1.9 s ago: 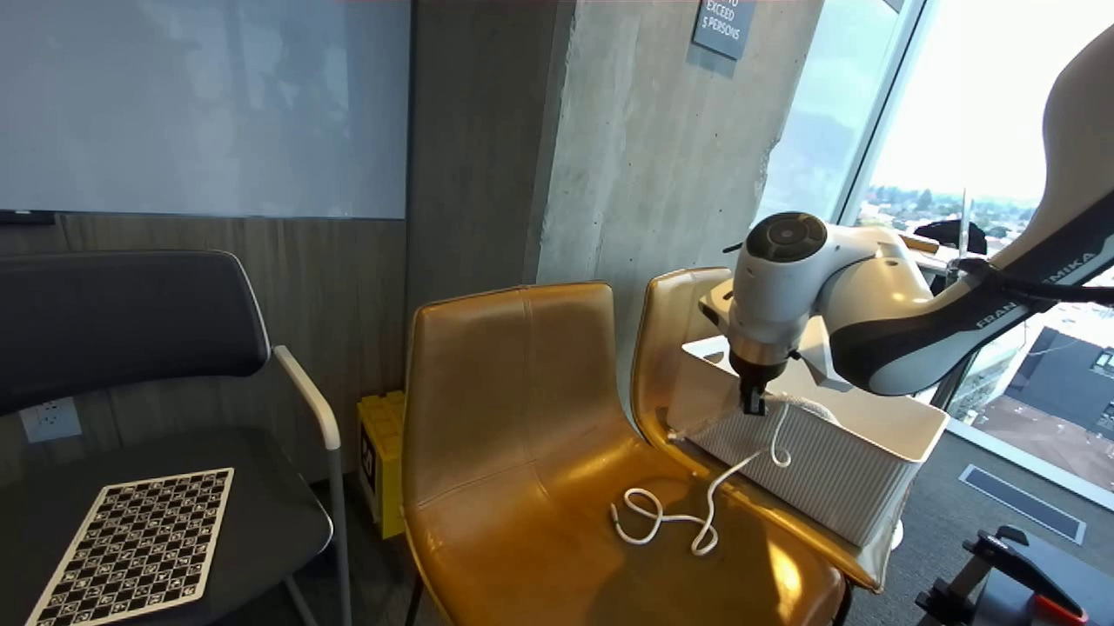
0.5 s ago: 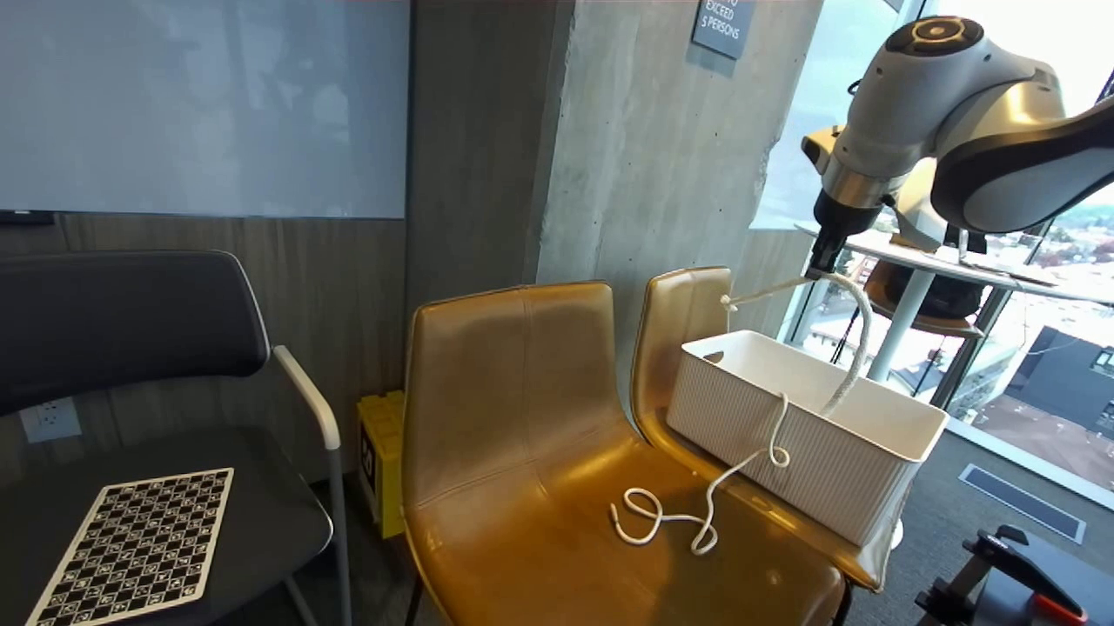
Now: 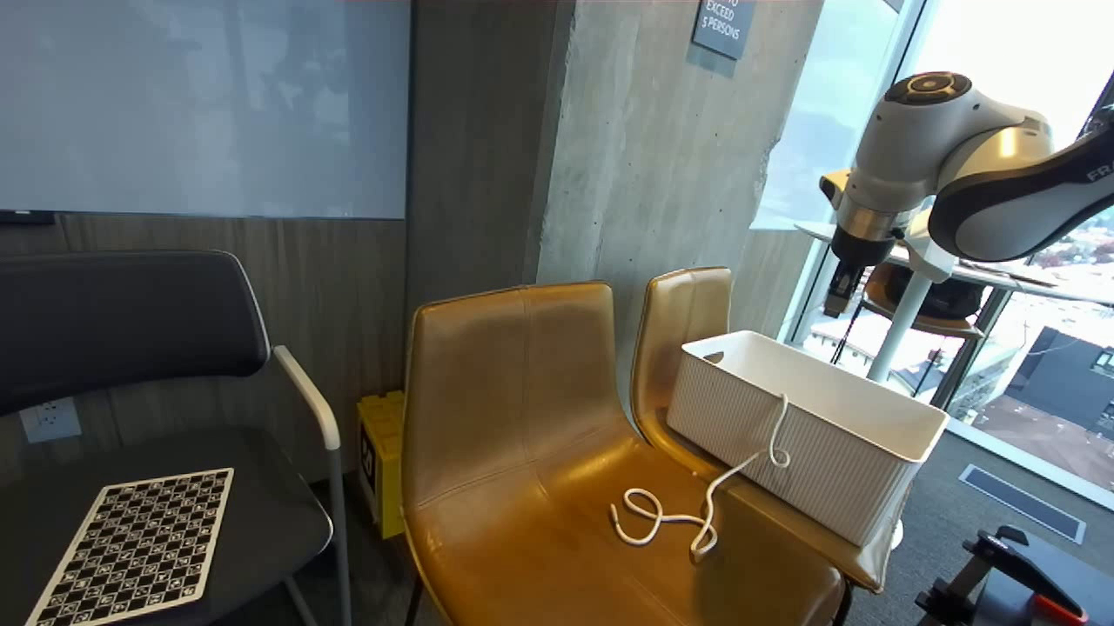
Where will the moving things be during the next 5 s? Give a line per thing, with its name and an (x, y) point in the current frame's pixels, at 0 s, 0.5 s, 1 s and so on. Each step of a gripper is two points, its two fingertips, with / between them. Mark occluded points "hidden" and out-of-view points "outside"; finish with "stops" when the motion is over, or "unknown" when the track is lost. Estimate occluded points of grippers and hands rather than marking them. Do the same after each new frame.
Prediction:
curly white cord: (703, 489) (703, 489) (703, 489) (703, 489) (703, 489) (703, 489) (703, 489) (703, 489) (703, 488) (702, 482) (707, 457)
gripper: (838, 295)/(830, 313) (820, 316)/(811, 358) (775, 369)/(780, 427) (727, 379)/(738, 442) (696, 408)/(703, 465) (707, 439)/(713, 493) (708, 457)/(715, 509) (712, 456)/(719, 506) (715, 458)/(721, 499) (722, 466)/(723, 479) (731, 468)/(731, 470)

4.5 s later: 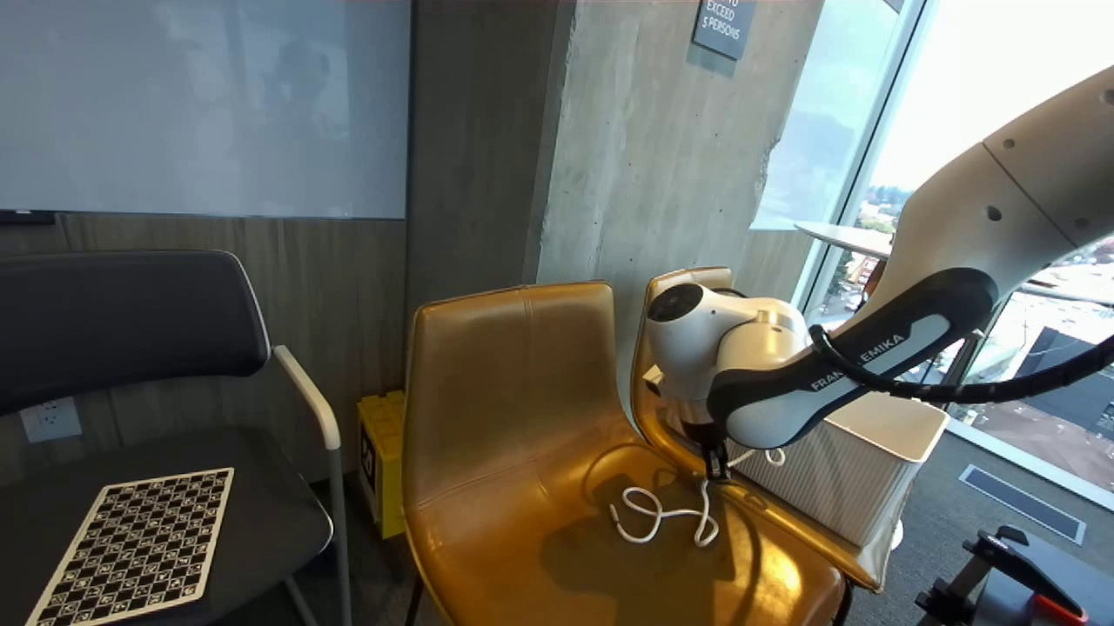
curly white cord: (701, 483) (707, 459) (712, 435) (720, 405) (765, 308) (787, 275) (802, 266) (818, 244) (811, 254) (805, 282) (792, 334)
gripper: (721, 465)/(723, 481) (731, 467)/(731, 469) (735, 466)/(736, 468) (746, 335)/(746, 337) (798, 194)/(798, 195) (852, 158)/(851, 159) (852, 151)/(851, 152) (862, 108)/(861, 108) (853, 129)/(853, 129) (836, 190)/(836, 190) (834, 239)/(833, 240)

